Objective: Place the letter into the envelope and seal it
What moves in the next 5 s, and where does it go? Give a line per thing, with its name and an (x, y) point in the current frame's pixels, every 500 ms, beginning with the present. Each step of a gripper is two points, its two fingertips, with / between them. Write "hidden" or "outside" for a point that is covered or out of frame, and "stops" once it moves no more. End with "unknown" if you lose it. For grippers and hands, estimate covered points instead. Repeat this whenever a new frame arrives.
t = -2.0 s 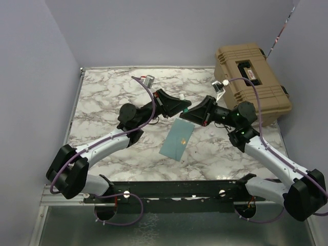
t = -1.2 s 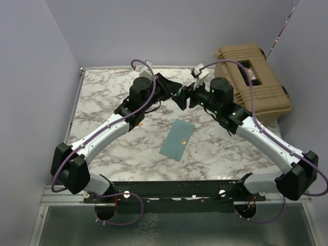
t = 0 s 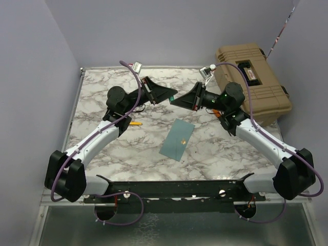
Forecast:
green and white glue stick: (170, 93) (166, 89) (164, 87) (169, 89) (169, 90) (169, 86) (168, 87) (162, 90) (148, 97) stops
robot's left gripper: (176, 90)/(177, 90) (169, 83)/(170, 82) (164, 84)/(165, 82) (172, 83)/(173, 83) (173, 86)/(175, 87) (171, 90)/(173, 90) (172, 90)/(174, 91) (163, 93)/(164, 93) (151, 101)/(152, 100) stops
robot's right gripper: (171, 103)/(171, 102) (168, 93)/(168, 93) (166, 92)/(166, 91) (167, 100)/(175, 94) (166, 101)/(167, 100) (167, 97)/(168, 97) (166, 100)/(167, 100) (171, 108)/(181, 105) (206, 125)/(218, 127) (208, 132)/(216, 133) (211, 132)/(211, 132)

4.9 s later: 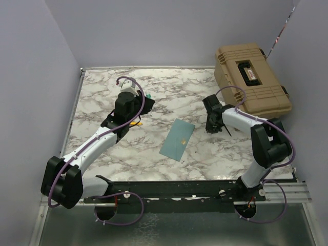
green and white glue stick: (149, 97) (161, 99) (169, 103) (169, 103) (170, 104) (170, 104) (172, 105) (172, 108) (174, 111) (174, 114) (174, 119)
small translucent glue cap: (212, 134) hidden (179, 103) (177, 101) (176, 99) (175, 99) (176, 99) (177, 102) (178, 106) (178, 109) hidden
robot's left gripper: (152, 101)/(153, 101) (163, 103)/(164, 103) (171, 104)/(172, 105) (172, 106)/(173, 107) (173, 106)/(173, 107) (173, 108)/(174, 109) (175, 108)/(175, 109) (174, 112)/(175, 113) (175, 115)/(176, 116) (175, 117)/(176, 118) (174, 122)/(175, 123)
robot's right gripper: (211, 132)/(212, 132) (194, 108)/(195, 109) (180, 100)/(180, 99) (177, 98)/(178, 98) (177, 97)/(177, 97) (176, 96)/(176, 96) (177, 97)/(177, 97) (177, 100)/(177, 100) (178, 104)/(178, 104) (177, 107)/(178, 107) (177, 115)/(177, 115)

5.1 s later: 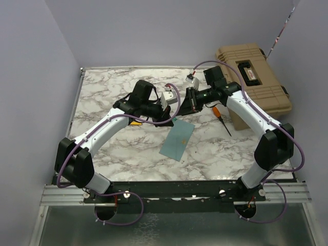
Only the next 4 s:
green and white glue stick: (174, 120) (173, 121) (175, 121) (179, 119) (182, 118) (194, 120) (207, 123) (217, 124) (217, 124)
robot's left gripper: (174, 122)/(174, 124) (173, 124)/(173, 125) (170, 126)/(171, 127) (171, 120)/(172, 121) (181, 122)/(182, 122) (200, 126)/(202, 126) (199, 128)/(208, 126) (183, 109)/(200, 105) (122, 111)/(142, 106)
robot's right gripper: (177, 116)/(177, 116) (174, 117)/(175, 118) (171, 119)/(172, 119) (173, 103)/(181, 107) (198, 93)/(210, 99) (220, 111)/(234, 119) (223, 120)/(238, 127) (228, 113)/(248, 121) (233, 109)/(253, 116)

